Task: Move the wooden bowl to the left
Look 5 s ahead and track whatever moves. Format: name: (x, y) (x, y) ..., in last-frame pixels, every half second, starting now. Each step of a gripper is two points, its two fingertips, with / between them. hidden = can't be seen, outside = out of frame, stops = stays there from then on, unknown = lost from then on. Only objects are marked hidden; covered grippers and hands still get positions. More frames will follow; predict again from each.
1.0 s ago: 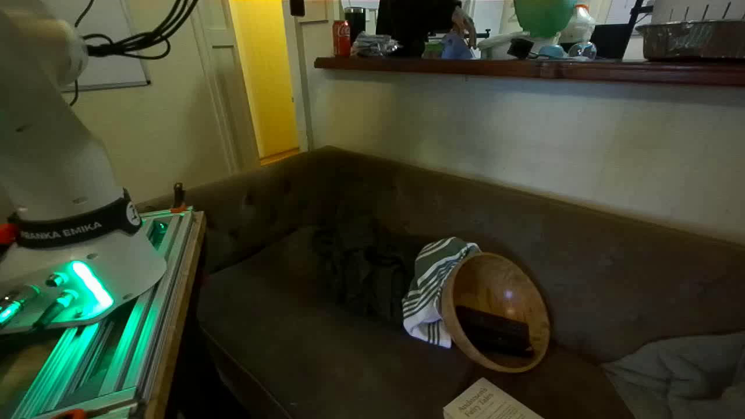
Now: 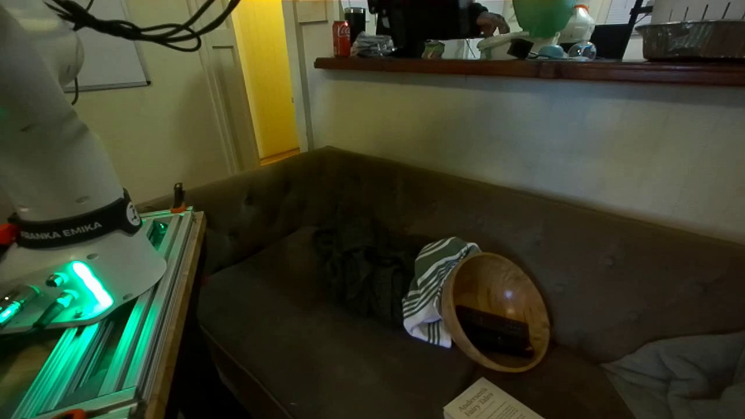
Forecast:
gripper: (461, 30)/(404, 44) (474, 116)/(421, 104) (478, 119)/(424, 106) (506, 167)/(454, 151) (480, 188)/(443, 170) (482, 189)/(446, 169) (471, 233)/(444, 209) (472, 261)/(450, 231) (466, 268)/(450, 236) (465, 254)/(450, 222) (484, 268)/(468, 236)

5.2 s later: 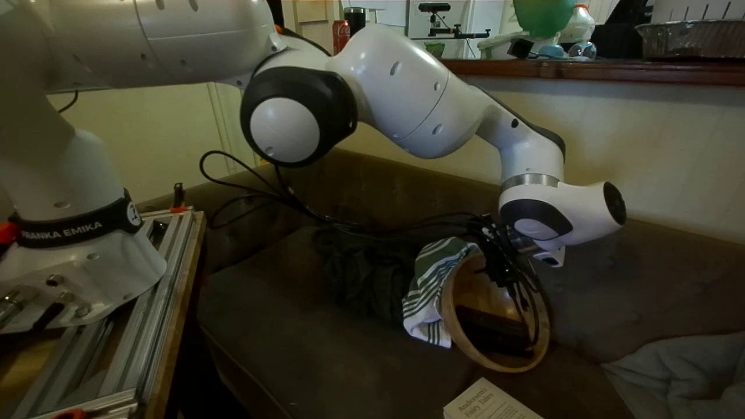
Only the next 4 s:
wooden bowl: (495, 312) (495, 312) (493, 314) (492, 313) (483, 300) (455, 267) (410, 241) (376, 234) (374, 235)
black remote control: (492, 331) (492, 331) (491, 332) (486, 332) (478, 320) (458, 285) (416, 253) (379, 245) (376, 246)
gripper: (476, 273)/(461, 240) (464, 275)/(455, 248) (459, 271)/(456, 261) (466, 267)/(464, 262) (467, 250)/(465, 246) (430, 225)/(427, 223) (382, 201)/(379, 200) (358, 172)/(345, 168) (384, 188)/(363, 174)

